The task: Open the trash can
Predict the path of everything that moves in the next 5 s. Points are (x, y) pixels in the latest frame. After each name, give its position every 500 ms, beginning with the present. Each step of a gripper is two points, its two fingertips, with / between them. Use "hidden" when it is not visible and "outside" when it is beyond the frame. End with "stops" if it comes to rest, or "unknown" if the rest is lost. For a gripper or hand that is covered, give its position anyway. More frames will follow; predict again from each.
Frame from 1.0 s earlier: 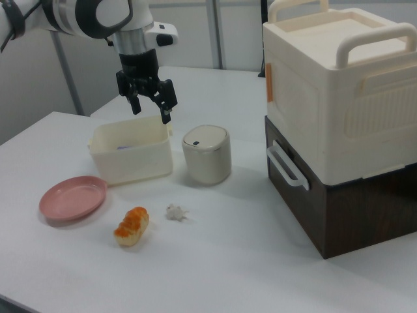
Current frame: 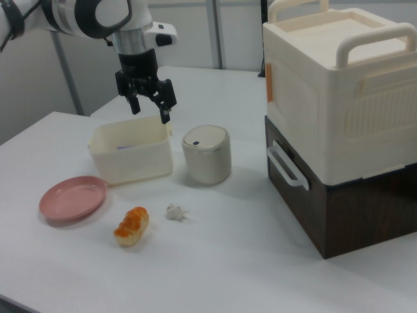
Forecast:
gripper: (166, 121)/(139, 113) (166, 122)/(139, 114) (166, 122)/(139, 114) (166, 122)/(139, 114) (166, 124)/(139, 117) (162, 126)/(136, 121) (172, 121)/(167, 120) (179, 114)/(179, 114) (203, 128)/(203, 128) (200, 131)/(200, 131) (200, 141)/(200, 142)

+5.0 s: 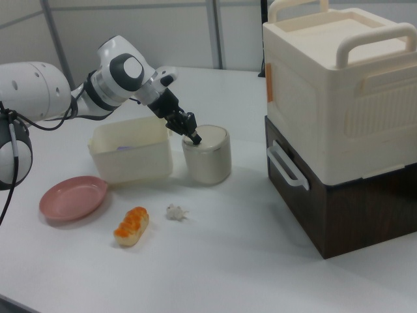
white trash can: (207, 155) (207, 155) (207, 155) (207, 155) (208, 154) (208, 150) (208, 146) stops
gripper: (200, 141)/(200, 141) (201, 141)/(201, 142) (202, 141)/(201, 141) (201, 141)/(201, 141) (201, 130)/(201, 130) (197, 122)/(197, 122) (178, 118)/(178, 118) (166, 113)/(166, 112) (157, 123)/(148, 121) (163, 123)/(137, 117) (166, 117)/(138, 110)

